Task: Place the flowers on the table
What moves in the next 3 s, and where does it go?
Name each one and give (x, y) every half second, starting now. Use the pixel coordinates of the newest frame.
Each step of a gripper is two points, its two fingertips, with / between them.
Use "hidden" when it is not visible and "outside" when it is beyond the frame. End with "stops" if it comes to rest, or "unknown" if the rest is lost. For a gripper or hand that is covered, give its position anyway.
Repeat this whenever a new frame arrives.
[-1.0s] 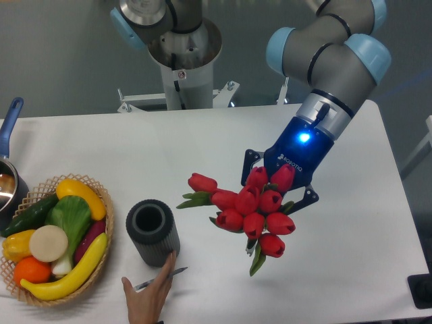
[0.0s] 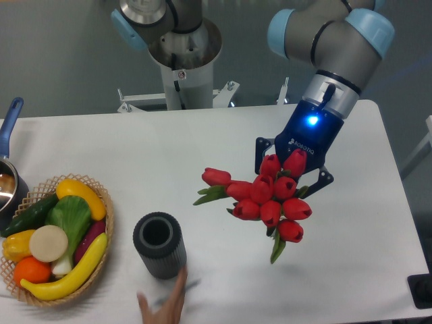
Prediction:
red tulip bouquet: (265, 200) (266, 207) (267, 214) (266, 223) (259, 228) (256, 231) (255, 234)
gripper: (274, 213)/(258, 203) (296, 207)/(279, 200) (289, 210)/(277, 202) (277, 221)/(269, 211) (266, 233)/(259, 223) (268, 236)/(254, 218) (276, 244)/(251, 215)

